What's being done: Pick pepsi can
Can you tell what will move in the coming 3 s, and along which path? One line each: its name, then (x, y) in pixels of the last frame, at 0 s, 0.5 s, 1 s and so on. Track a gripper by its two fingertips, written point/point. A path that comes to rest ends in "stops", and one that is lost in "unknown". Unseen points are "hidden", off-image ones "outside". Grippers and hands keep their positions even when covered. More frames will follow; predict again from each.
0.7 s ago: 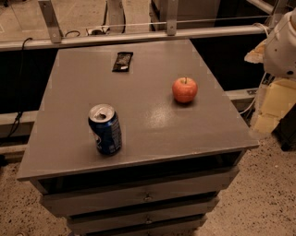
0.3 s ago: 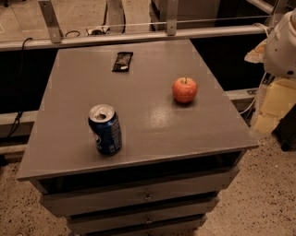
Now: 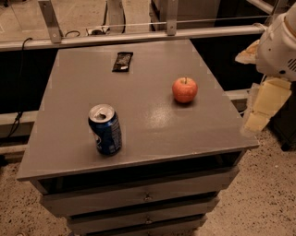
blue pepsi can: (105, 130) (105, 130) (105, 130) (105, 130) (108, 126) (112, 121) (117, 115)
robot gripper: (236, 59)/(245, 134) (187, 64)/(193, 133) (145, 68)/(148, 133) (121, 80)/(120, 145) (112, 86)/(109, 142) (111, 91)/(105, 133) (109, 95)/(100, 124)

